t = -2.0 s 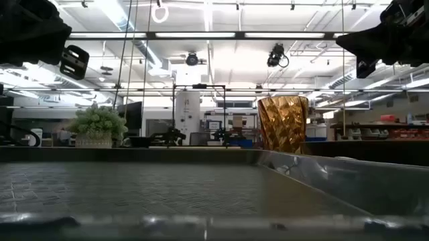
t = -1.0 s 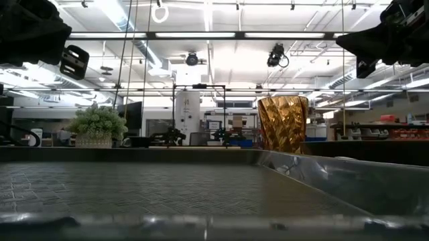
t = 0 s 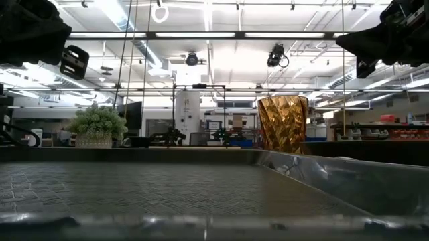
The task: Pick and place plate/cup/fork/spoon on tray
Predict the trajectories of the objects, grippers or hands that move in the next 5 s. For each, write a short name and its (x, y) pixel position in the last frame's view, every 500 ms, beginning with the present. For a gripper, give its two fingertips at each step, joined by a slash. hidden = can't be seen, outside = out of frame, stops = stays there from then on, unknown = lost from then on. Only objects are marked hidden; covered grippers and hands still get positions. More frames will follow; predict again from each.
left gripper: (71, 29)/(68, 27) (71, 29)/(68, 27) (84, 28)/(82, 26) (116, 28)/(114, 23) (147, 32)/(145, 28) (177, 36)/(175, 32) (213, 48)/(211, 45) (254, 72)/(251, 72) (282, 66)/(276, 72) (290, 58)/(284, 66) (288, 80)/(283, 83)

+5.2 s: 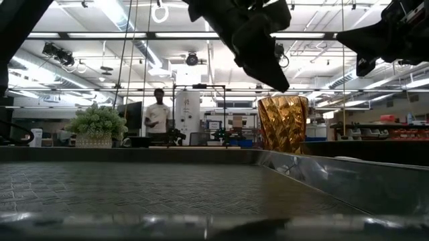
amber faceted cup: (284, 127) (283, 127) (280, 127) (273, 128) (268, 125) (265, 110) (253, 97) (241, 97) (242, 109) (241, 116) (239, 118)
left gripper: (287, 88)/(282, 90) (280, 99)/(276, 100) (275, 108)/(273, 107) (277, 107)/(274, 106) (275, 104)/(272, 103) (271, 86)/(269, 86) (262, 66)/(259, 66) (253, 67)/(249, 67) (257, 77)/(253, 77) (260, 82)/(255, 82) (260, 81)/(255, 84)

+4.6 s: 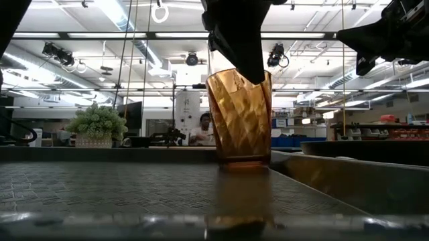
dark round plate: (389, 154) (389, 154) (389, 154) (389, 154) (389, 154) (389, 154) (389, 154) (389, 154) (389, 154) (389, 154) (389, 137)
left gripper: (260, 82)/(255, 82) (260, 81)/(255, 84) (259, 81)/(255, 86) (259, 80)/(255, 87) (273, 67)/(266, 74) (312, 60)/(299, 61) (358, 84)/(343, 81) (394, 128)/(378, 126) (406, 143)/(392, 136) (418, 157)/(407, 145) (423, 145)/(413, 131)

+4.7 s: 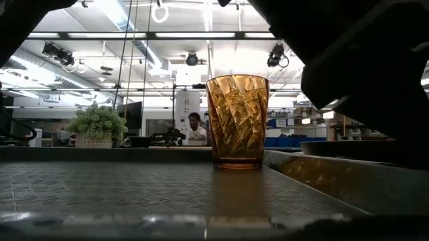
dark round plate: (389, 154) (389, 126) (389, 98) (373, 65) (333, 22) (269, 7) (211, 5) (129, 25) (72, 87) (103, 89) (142, 80)
left gripper: (422, 163)/(412, 149) (423, 133)/(414, 119) (423, 104)/(415, 90) (424, 86)/(416, 72) outside outside outside outside outside outside outside

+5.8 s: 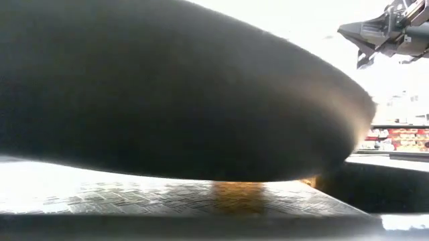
dark round plate: (154, 95) (133, 96) (133, 127) (134, 151) stops
right gripper: (337, 31)/(339, 27) (337, 31)/(339, 27) (337, 30)/(339, 26) (337, 30)/(339, 26) (337, 29)/(339, 25) (341, 21)/(343, 17) (350, 19)/(352, 16) (357, 61)/(359, 58) outside outside outside

